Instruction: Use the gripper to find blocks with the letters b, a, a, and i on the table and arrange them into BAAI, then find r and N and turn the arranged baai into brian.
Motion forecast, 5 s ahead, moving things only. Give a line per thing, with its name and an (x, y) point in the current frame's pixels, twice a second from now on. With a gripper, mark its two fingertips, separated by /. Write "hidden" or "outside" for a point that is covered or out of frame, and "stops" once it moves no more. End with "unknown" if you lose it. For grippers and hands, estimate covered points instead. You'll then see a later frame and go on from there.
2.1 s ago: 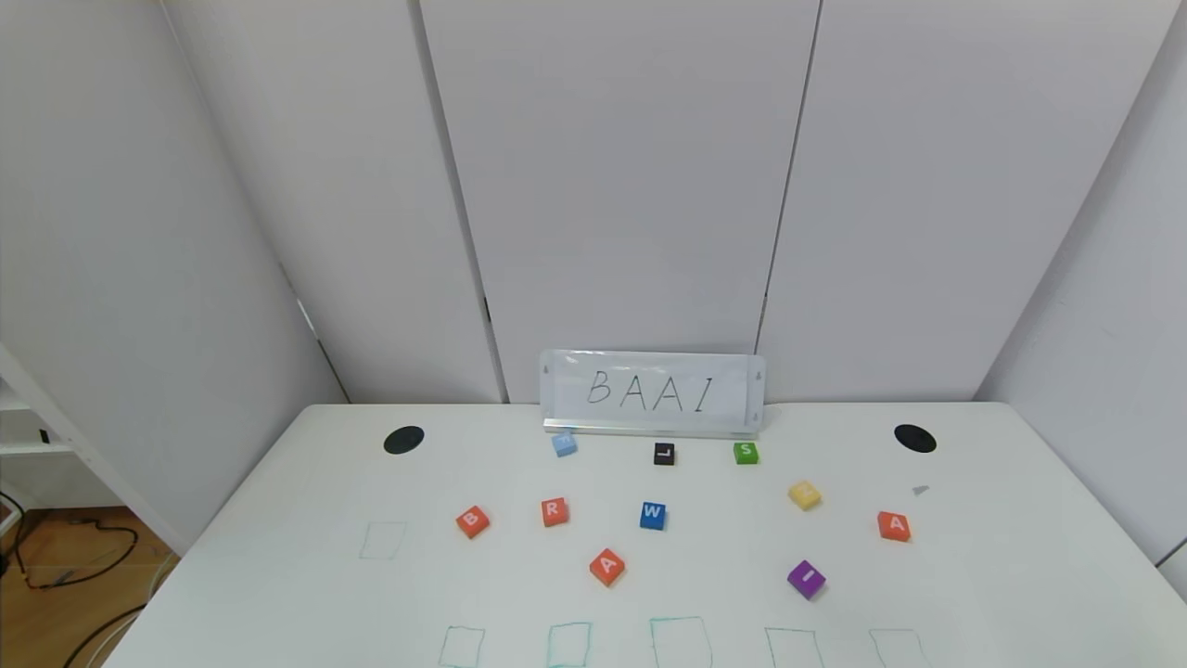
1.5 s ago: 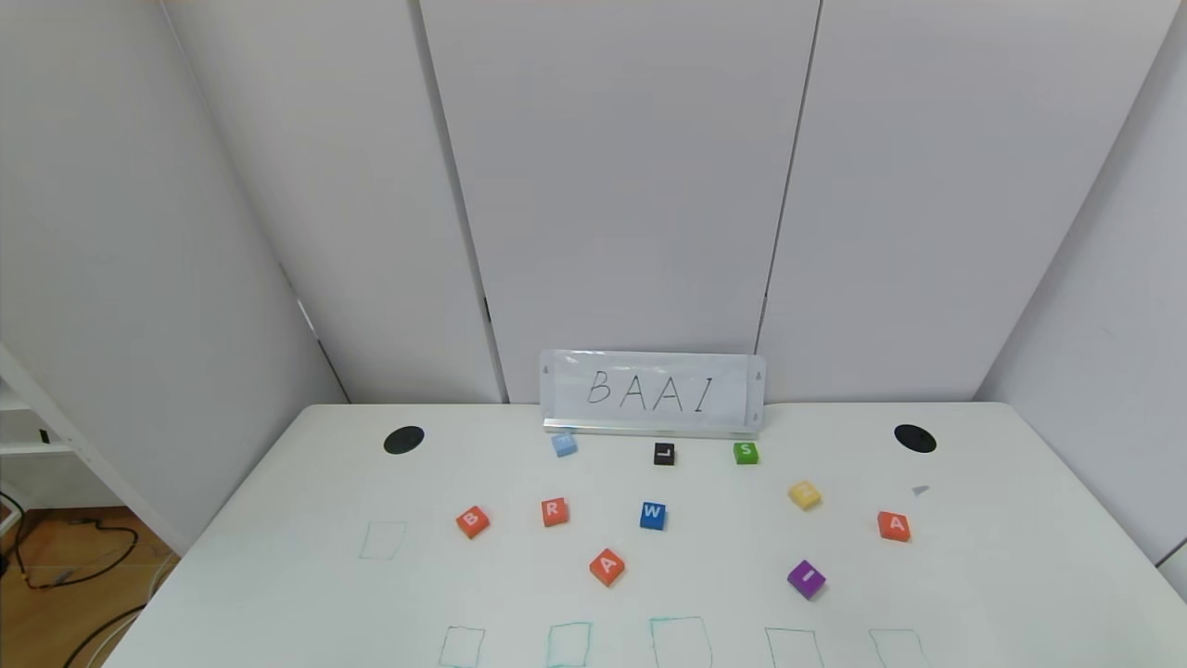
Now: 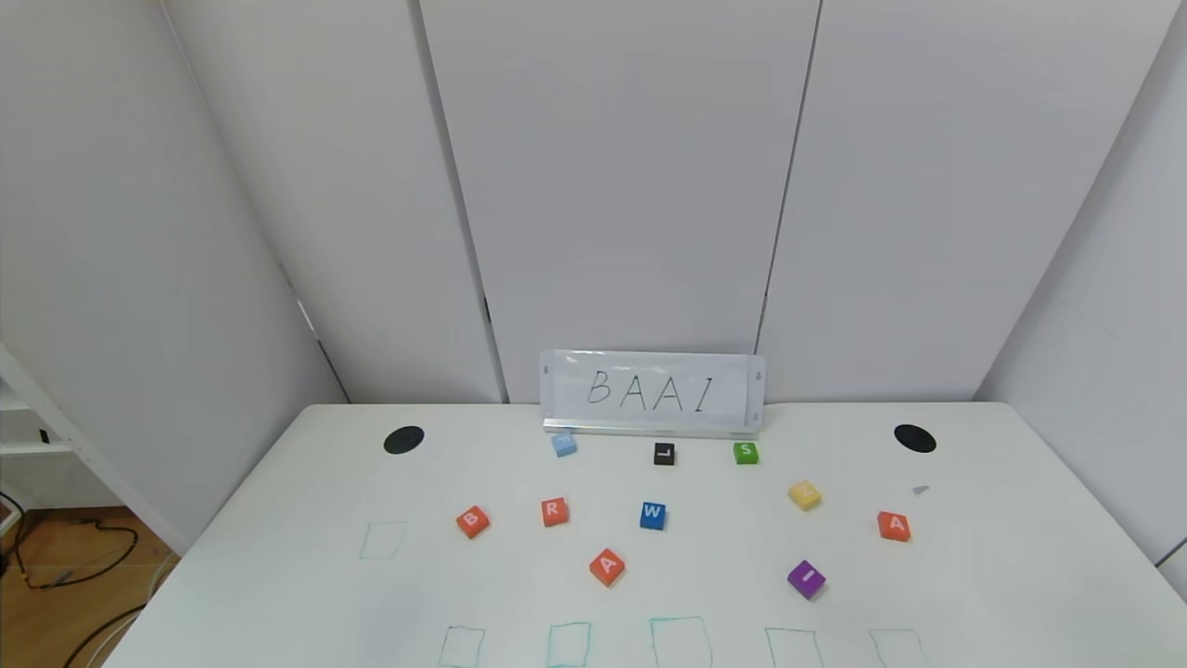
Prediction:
robot's left gripper: outside (56, 542)/(187, 571) (184, 457)/(300, 465) (262, 480)/(363, 481) (252, 495)/(360, 481) (300, 479)/(406, 428) (376, 500)/(465, 445) (396, 532)/(480, 481) (413, 552)/(492, 503) (426, 549)/(499, 502) (425, 556)/(498, 509)
robot's right gripper: outside outside (1062, 504)/(1175, 491) (996, 491)/(1099, 478) (989, 493)/(1090, 478) (992, 500)/(1093, 482) stops

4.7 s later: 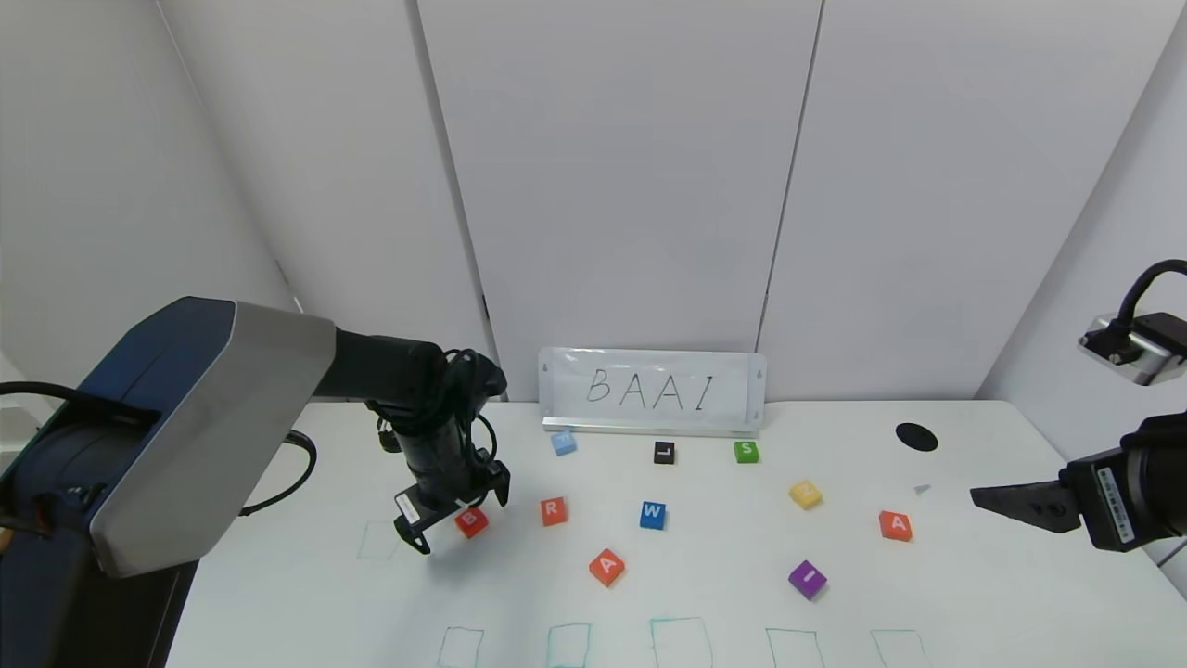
red B block: (473, 521) (473, 521) (471, 522) (469, 523) (468, 523) (460, 553) (456, 589) (442, 627) (451, 646) stops
robot's left gripper: (426, 553)/(498, 505) (428, 556)/(496, 511) (457, 534)/(476, 521) (457, 535)/(476, 522) (458, 533)/(478, 521) (445, 567)/(469, 558) (441, 603)/(467, 598) (424, 640)/(451, 640) (435, 653)/(461, 653) stops

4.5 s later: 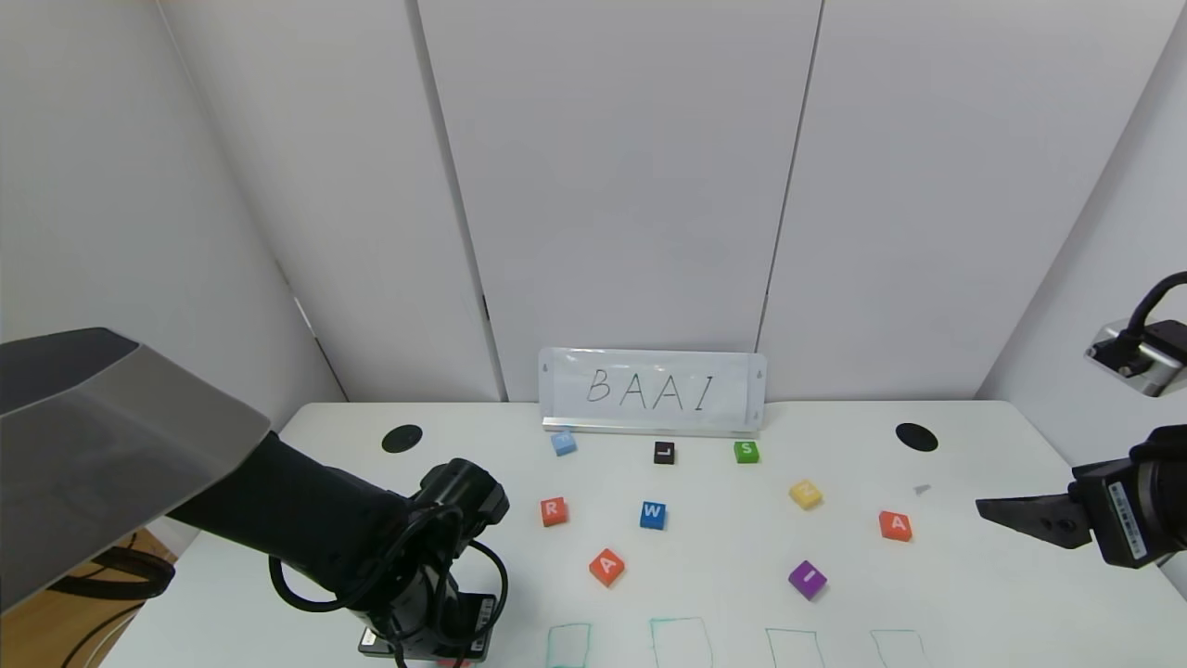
robot's left gripper: (438, 658)/(464, 659) (439, 658)/(465, 659) (420, 660)/(481, 661) (415, 643)/(496, 645) (429, 596)/(514, 617) (482, 542)/(558, 587) (543, 529)/(616, 578) (559, 551)/(625, 608) (573, 548)/(631, 608) (579, 542)/(635, 600) (588, 549)/(628, 591)
robot's right gripper: (998, 519)/(1096, 488) (997, 520)/(1096, 489) (998, 521)/(1096, 490) (1002, 520)/(1100, 488) (999, 526)/(1096, 492) (1007, 526)/(1105, 489) (1011, 525)/(1109, 487) (1013, 527)/(1112, 488) stops

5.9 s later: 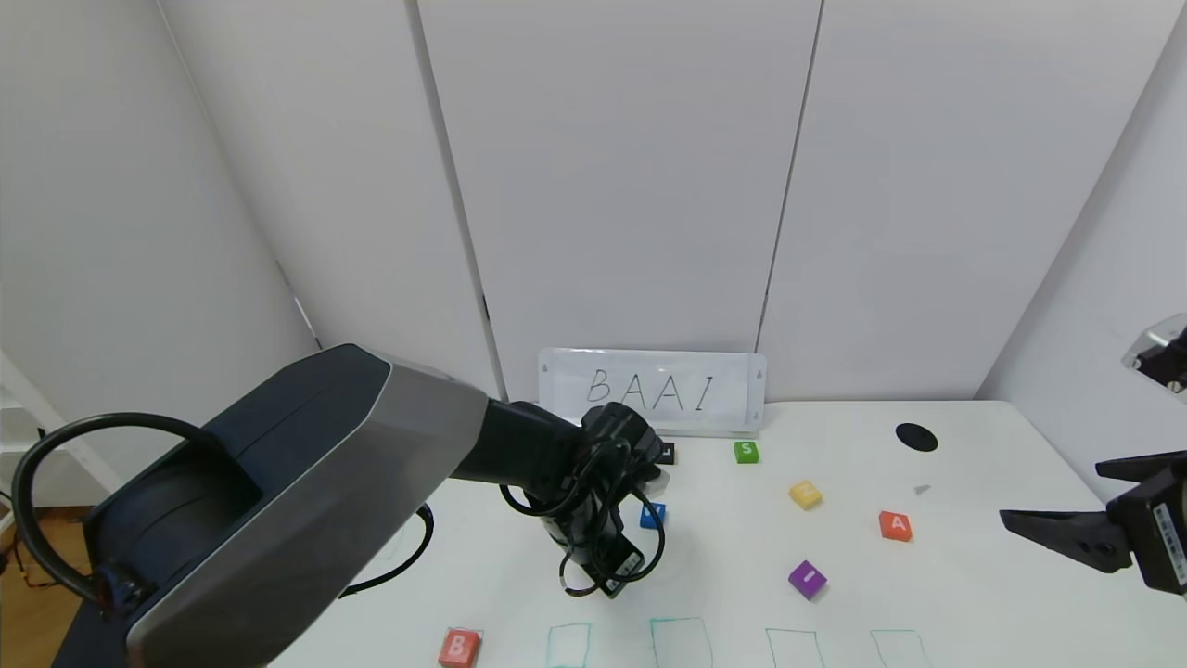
red A block: hidden hidden hidden (549, 619) (549, 628) (558, 637) (562, 642) stops
robot's left gripper: (602, 566)/(616, 581) (593, 563)/(607, 580) (550, 591)/(557, 615) (553, 618)/(554, 645) (560, 621)/(558, 649) (567, 630)/(565, 658) (566, 638)/(564, 666) (571, 643)/outside (571, 641)/outside (569, 641)/outside (573, 623)/outside
robot's right gripper: (1025, 530)/(1123, 484) (1029, 531)/(1126, 484) (1028, 537)/(1124, 487) (1028, 541)/(1123, 488) (1020, 551)/(1111, 495) stops

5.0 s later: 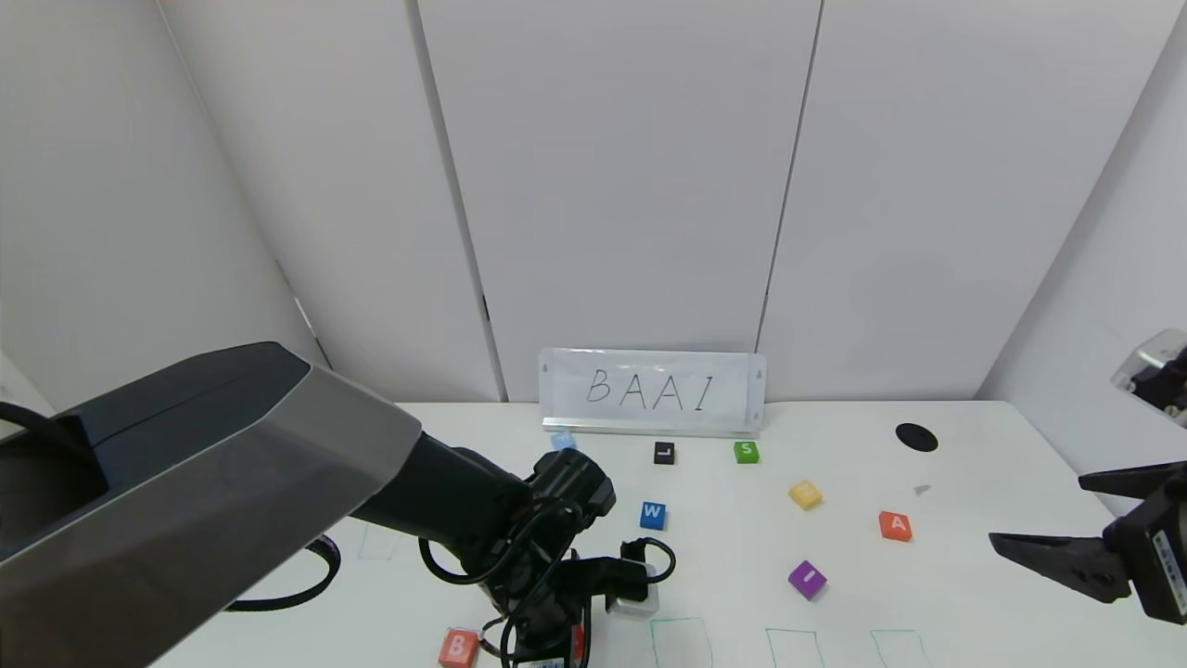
robot's left gripper: (573, 623)/outside (567, 609)/outside (557, 565)/outside (531, 532)/(604, 579) (452, 501)/(549, 507) (402, 470)/(505, 472) (381, 454)/(486, 452) (366, 445)/(472, 443) stops
robot's right gripper: (1015, 556)/(1105, 499) (1018, 555)/(1108, 498) (1026, 553)/(1116, 494) (1025, 547)/(1116, 490) (1007, 522)/(1104, 483) (985, 491)/(1088, 477) (950, 496)/(1051, 502) (910, 498)/(1004, 508) (884, 515)/(973, 528) (870, 524)/(954, 538) (869, 534)/(952, 548)

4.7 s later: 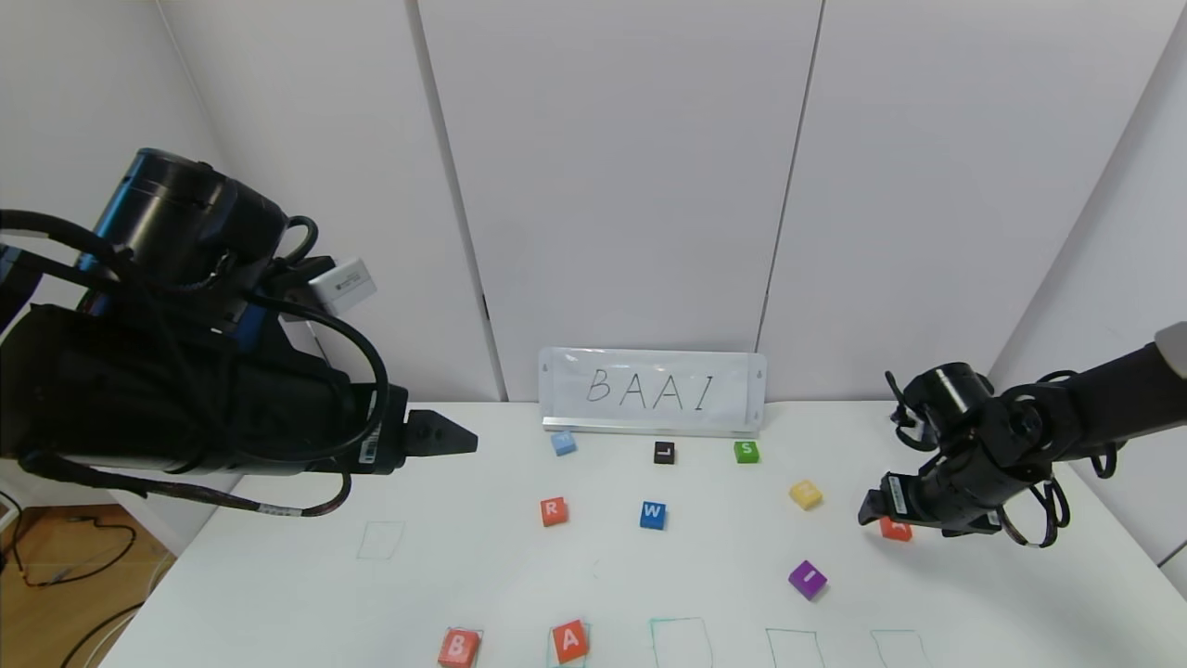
red A block: (894, 527) (894, 527) (894, 527) (894, 527) (892, 530) (868, 537) (838, 540) hidden hidden hidden hidden
robot's left gripper: (364, 446)/(470, 445) (365, 448)/(471, 447) (366, 448)/(472, 448) (366, 451)/(472, 452) (365, 447)/(471, 449) (358, 441)/(465, 444) (344, 436)/(453, 442) (326, 433)/(437, 445) (295, 423)/(410, 440) stops
robot's right gripper: (870, 529)/(953, 543) (867, 532)/(948, 545) (886, 536)/(924, 543) (894, 540)/(917, 544) (890, 533)/(914, 536) (864, 549)/(893, 553) (809, 574)/(839, 576) (738, 609)/(768, 609) (692, 659)/(723, 656) outside/(702, 666) outside

